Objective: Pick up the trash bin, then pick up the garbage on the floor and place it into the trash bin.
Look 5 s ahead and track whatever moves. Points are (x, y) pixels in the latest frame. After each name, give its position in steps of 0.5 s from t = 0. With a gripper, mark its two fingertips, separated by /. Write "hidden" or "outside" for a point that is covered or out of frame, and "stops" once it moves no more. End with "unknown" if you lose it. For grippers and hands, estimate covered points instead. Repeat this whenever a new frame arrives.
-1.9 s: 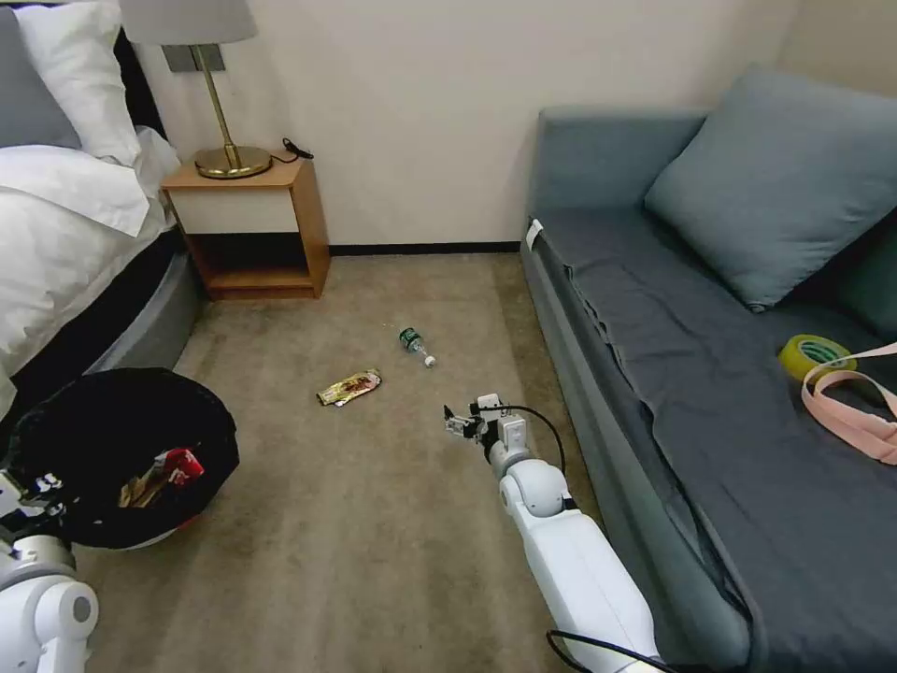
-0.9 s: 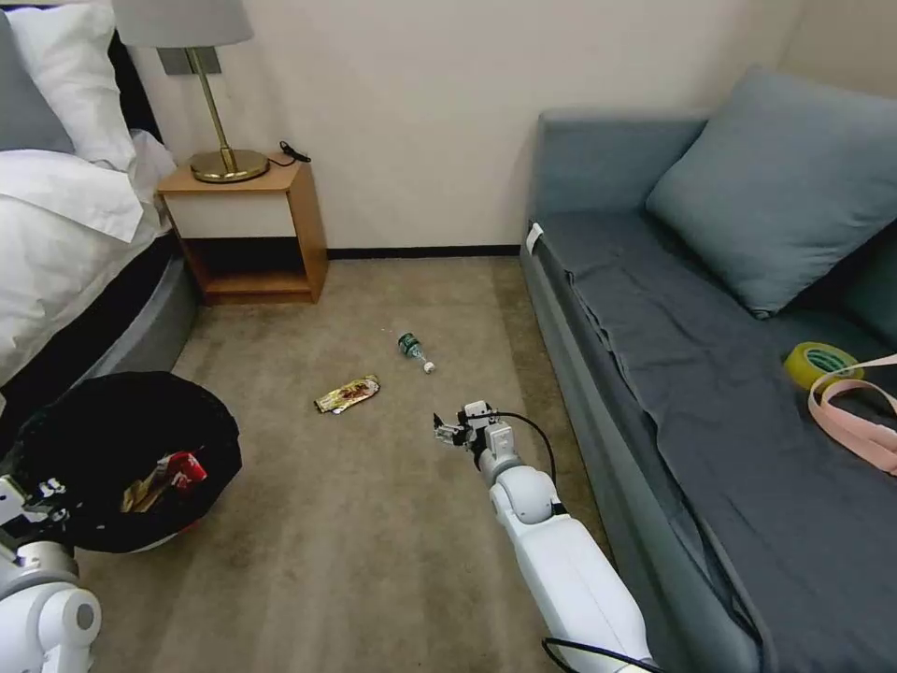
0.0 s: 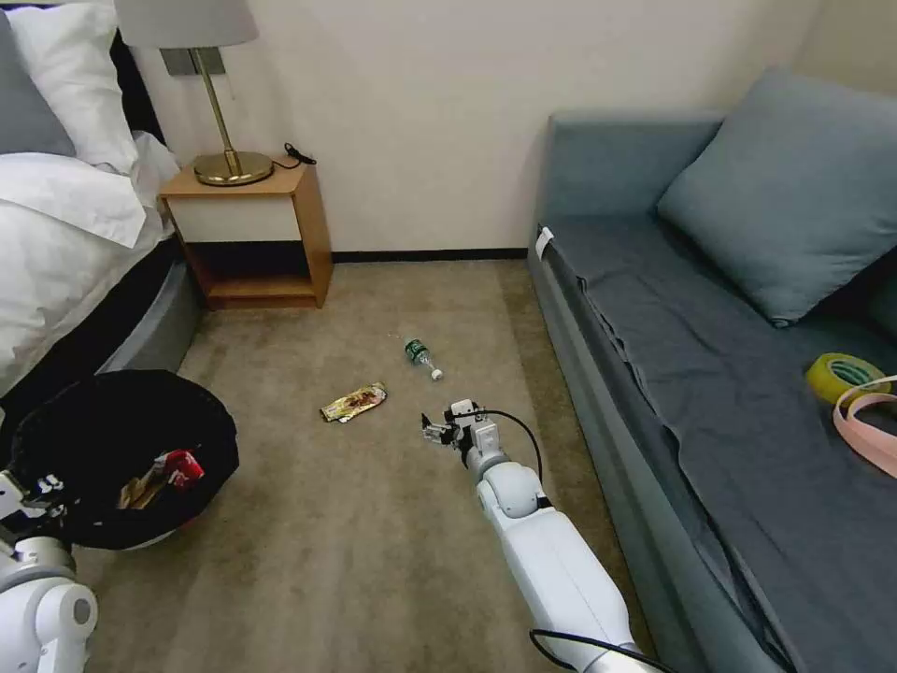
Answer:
white trash bin with black liner: (123, 460) (130, 462) (137, 463) (143, 463) (150, 465) (156, 469) (163, 470) (171, 471) (174, 473) (162, 473) (162, 471)
gold snack wrapper: (353, 402) (358, 412) (362, 426) (366, 443) (368, 463) (367, 489) (363, 519) (359, 551) (355, 576) stops
clear plastic bottle with green label: (416, 352) (421, 360) (427, 371) (433, 384) (437, 400) (439, 419) (440, 442) (440, 467) (440, 488) stops
robot's left gripper: (36, 471)/(39, 469) (42, 472)/(46, 470) (51, 471)/(54, 469) (56, 470)/(60, 469) (68, 473)/(71, 472) (72, 475)/(76, 473) (79, 476)/(82, 474) (86, 475)/(90, 474) (97, 478)/(101, 476) (78, 477)/(82, 476) (78, 469)/(82, 467)
robot's right gripper: (466, 403)/(424, 417) (469, 405)/(427, 418) (472, 409)/(430, 421) (472, 409)/(430, 422) (475, 409)/(433, 421) (478, 410)/(436, 421) (478, 412)/(436, 424) (470, 415)/(429, 430) (453, 415)/(416, 441) (385, 442)/(355, 483) (355, 525)/(334, 581)

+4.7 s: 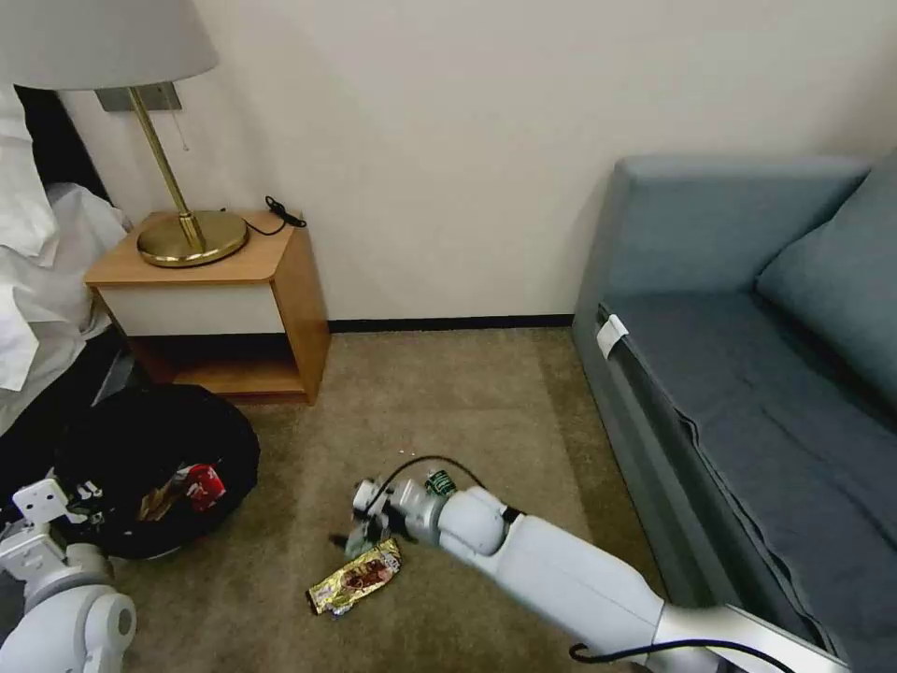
white trash bin with black liner: (157, 473) (165, 470) (160, 478) (174, 478) stops
robot's left gripper: (71, 476)/(74, 474) (79, 478)/(83, 476) (74, 488)/(77, 486) (93, 487)/(96, 485) stops
robot's right gripper: (362, 481)/(335, 531) (360, 534)/(341, 590) (371, 532)/(352, 585) (377, 538)/(358, 589) (384, 540)/(366, 590) (382, 549)/(370, 584) (378, 563)/(376, 569) (377, 565)/(377, 565) (379, 556)/(374, 567) (388, 540)/(374, 577) (397, 533)/(378, 581)

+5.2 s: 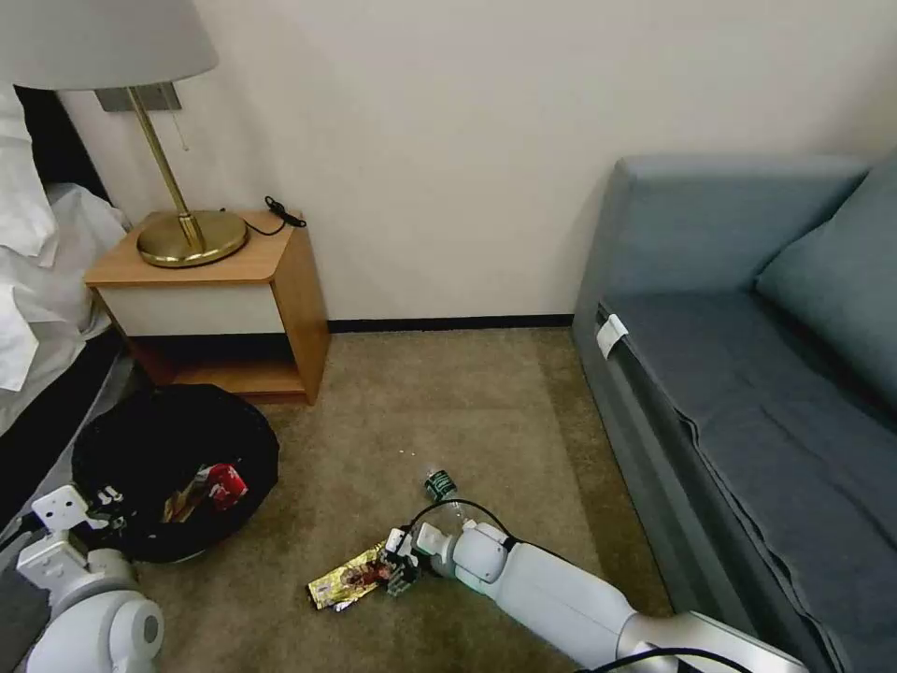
white trash bin with black liner: (175, 474) (175, 474) (174, 474) (172, 474) (176, 470) (181, 463) (194, 457) (206, 455) (211, 457) (205, 460) (192, 464)
gold snack wrapper: (355, 576) (355, 576) (353, 577) (357, 577) (354, 520) (346, 425) (283, 389) (208, 418) (213, 457) (231, 481) (220, 483)
robot's left gripper: (91, 482)/(95, 480) (92, 482)/(95, 480) (90, 483)/(93, 481) (88, 484)/(91, 482) (89, 481)/(93, 479) (86, 466)/(90, 465) (116, 453)/(120, 452) (126, 453)/(129, 451) (129, 457)/(133, 456) (123, 458)/(127, 456) (94, 465)/(98, 464)
robot's right gripper: (398, 533)/(379, 582) (399, 534)/(379, 580) (391, 547)/(380, 573) (387, 555)/(386, 558) (388, 525)/(388, 526) (399, 404)/(399, 405) (314, 346)/(314, 347) (243, 404)/(243, 405) (266, 401)/(248, 427) (312, 388)/(281, 437) (414, 429)/(387, 469)

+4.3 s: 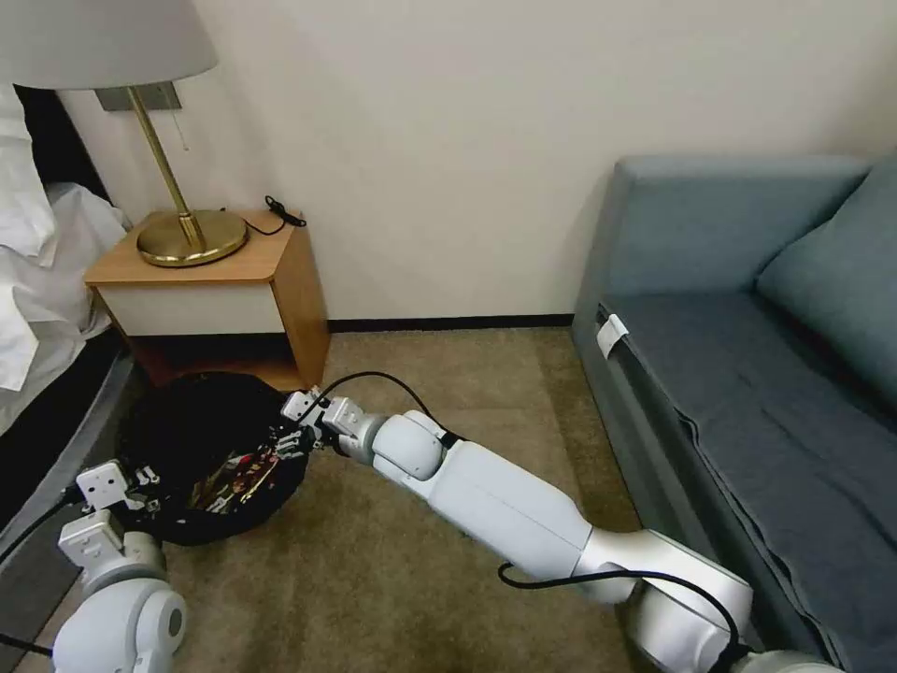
white trash bin with black liner: (210, 459) (197, 463) (184, 466) (174, 470) (174, 473) (174, 475) (177, 477) (184, 480) (195, 482) (203, 474) (214, 467)
gold snack wrapper: (235, 480) (224, 482) (213, 485) (205, 487) (206, 490) (207, 492) (210, 494) (217, 496) (227, 501) (235, 492) (241, 492)
clear plastic bottle with green label: hidden hidden hidden (440, 488) (439, 489) (436, 495) (437, 501) (433, 461) (350, 383) (242, 407) (220, 430)
robot's left gripper: (131, 458)/(134, 456) (92, 462)/(96, 460) (96, 466)/(100, 464) (91, 471)/(95, 469) (90, 473)/(94, 471) (89, 475)/(93, 474) (92, 477)/(95, 476) (98, 481)/(102, 480) (110, 484)/(114, 483) (120, 475)/(123, 474) (133, 470)/(137, 469)
robot's right gripper: (291, 396)/(263, 439) (378, 406)/(349, 449) (435, 446)/(406, 483) (453, 468)/(423, 503) (462, 483)/(432, 517) (460, 499)/(440, 524) (455, 515)/(448, 523) (446, 467)/(439, 474) (364, 398)/(356, 406) (263, 426)/(254, 435) (249, 448)/(237, 461)

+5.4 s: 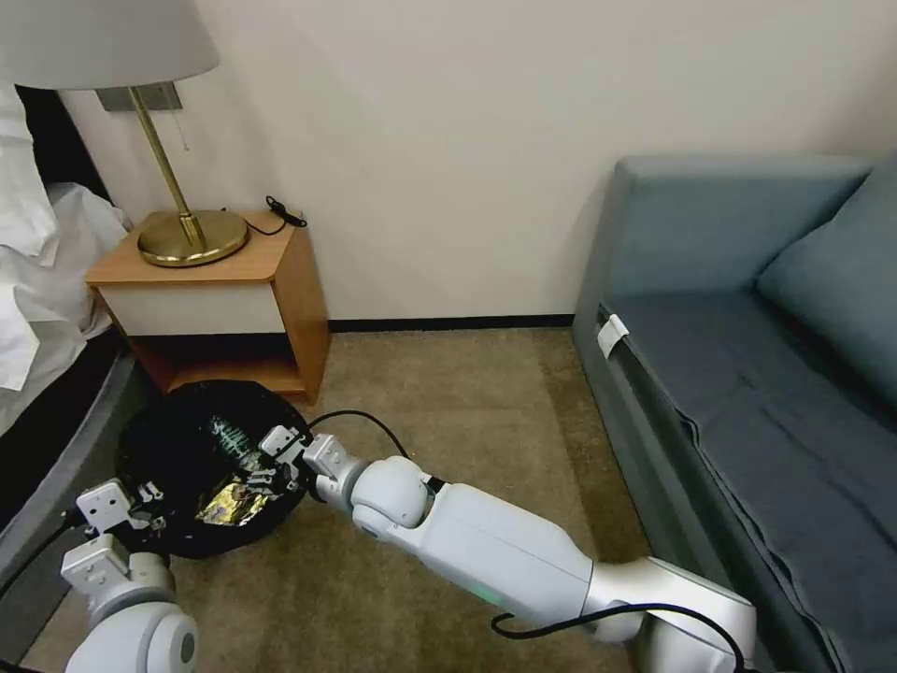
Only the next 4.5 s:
white trash bin with black liner: (213, 470) (200, 466) (182, 482) (191, 483) (200, 485) stops
gold snack wrapper: (238, 499) (227, 487) (207, 498) hidden hidden hidden hidden hidden hidden hidden
clear plastic bottle with green label: (240, 447) (209, 473) (192, 491) (201, 490) (211, 490) (219, 482) (219, 482) (219, 482) hidden hidden
robot's left gripper: (132, 473)/(136, 472) (117, 480)/(120, 478) (105, 508)/(107, 505) (129, 519)/(131, 516) (126, 537)/(148, 509) (12, 528)/(90, 478) outside/(48, 514) outside/(72, 422) (219, 381)/(284, 378) (238, 387)/(300, 386)
robot's right gripper: (268, 436)/(237, 472) (334, 376)/(289, 415) (424, 344)/(380, 371) (431, 367)/(388, 395) (428, 383)/(387, 412) (440, 365)/(396, 385) (441, 364)/(397, 381) (456, 373)/(411, 383) (489, 372)/(446, 368) (498, 372)/(456, 368)

